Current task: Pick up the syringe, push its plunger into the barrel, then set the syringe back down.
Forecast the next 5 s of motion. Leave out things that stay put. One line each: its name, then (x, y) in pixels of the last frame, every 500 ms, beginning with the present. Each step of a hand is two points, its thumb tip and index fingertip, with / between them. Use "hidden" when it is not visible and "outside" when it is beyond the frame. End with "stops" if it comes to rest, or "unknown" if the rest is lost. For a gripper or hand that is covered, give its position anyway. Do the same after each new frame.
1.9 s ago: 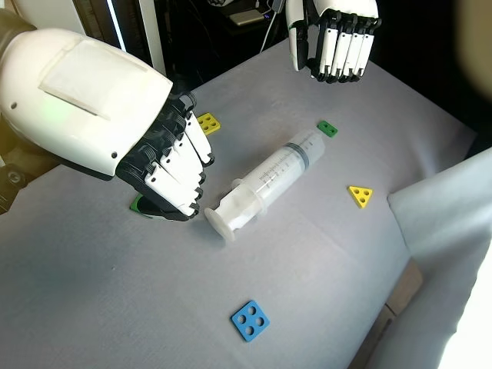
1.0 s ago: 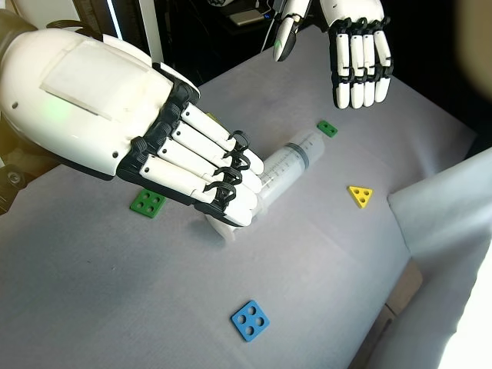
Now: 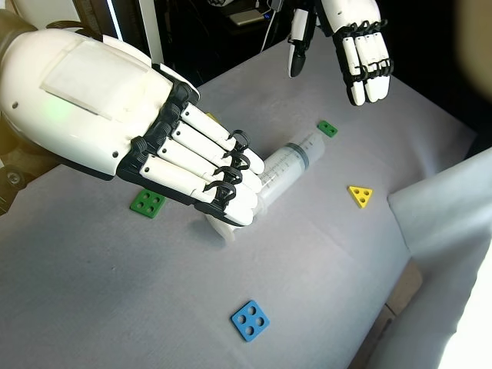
large clear plastic syringe: (268, 182) (268, 182) (268, 182) (268, 182) (268, 182) (268, 182) (268, 182) (268, 182) (268, 182) (264, 175) (264, 171)
right robot hand: (293, 75)/(358, 104) (261, 86)/(318, 120) (243, 103)/(293, 143) (245, 123)/(290, 164) (248, 137)/(291, 179) (251, 149)/(293, 193) (251, 158)/(292, 204) (255, 160)/(297, 209) (256, 159)/(296, 210) (256, 155)/(284, 202) (256, 151)/(280, 191)

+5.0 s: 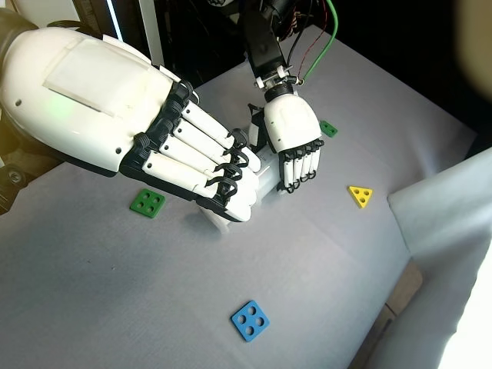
large clear plastic syringe: (264, 171) (264, 161) (268, 154) (271, 147) (266, 142) (262, 140) (259, 137) (261, 137) (263, 137) (268, 137) (273, 136)
left robot hand: (195, 102)/(257, 168) (195, 104)/(260, 167) (201, 103)/(265, 175) (207, 83)/(272, 193) (204, 67)/(248, 219) (199, 63)/(239, 209) (193, 58)/(230, 199) (203, 57)/(236, 193) (216, 56)/(245, 187) (227, 56)/(254, 185) (236, 57)/(262, 184)
right robot hand: (256, 151)/(280, 191) (252, 145)/(276, 181) (253, 145)/(282, 178) (254, 140)/(291, 171) (248, 129)/(286, 163) (245, 125)/(282, 162) (242, 120)/(279, 161) (243, 120)/(281, 161) (246, 122)/(285, 161) (249, 123)/(288, 160) (252, 123)/(293, 158)

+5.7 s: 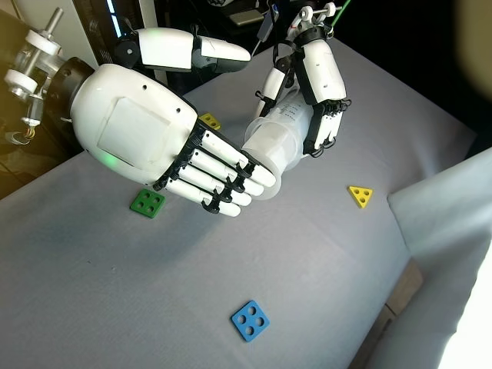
large clear plastic syringe: (281, 135) (284, 128) (286, 123) (287, 120) (281, 119) (269, 120) (260, 125) (254, 132) (255, 138) (255, 142) (255, 148)
left robot hand: (248, 58)/(273, 182) (255, 49)/(282, 164) (259, 40)/(288, 152) (259, 32)/(290, 146) (242, 23)/(279, 141) (215, 33)/(258, 153) (197, 87)/(249, 196) (187, 129)/(249, 213) (188, 129)/(249, 213) (188, 125)/(248, 210) (187, 121)/(248, 203)
right robot hand: (257, 125)/(298, 155) (257, 122)/(296, 154) (257, 120)/(296, 153) (258, 118)/(296, 153) (253, 113)/(288, 153) (246, 108)/(275, 155) (245, 111)/(269, 156) (241, 117)/(258, 160) (239, 123)/(253, 164) (240, 128)/(254, 167) (235, 132)/(256, 173)

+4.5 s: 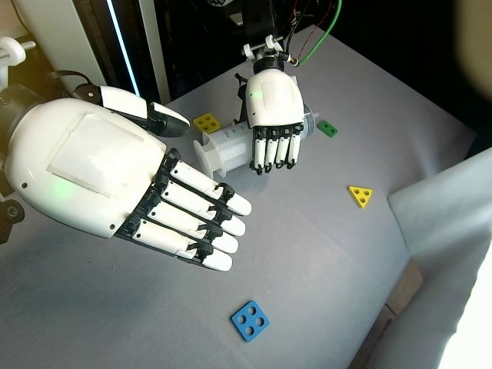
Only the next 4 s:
large clear plastic syringe: (255, 142) (255, 148) (246, 165) stops
left robot hand: (188, 125)/(248, 210) (187, 121)/(248, 203) (185, 119)/(247, 201) (184, 115)/(251, 192) (177, 105)/(261, 162) (174, 117)/(252, 136) (161, 200)/(204, 158) (153, 198)/(191, 158) (160, 196)/(197, 154)
right robot hand: (240, 128)/(254, 167) (235, 132)/(256, 173) (211, 139)/(264, 192) (215, 126)/(277, 183) (220, 88)/(287, 158) (262, 77)/(288, 119) (271, 72)/(278, 81) (267, 75)/(275, 84) (230, 62)/(236, 73)

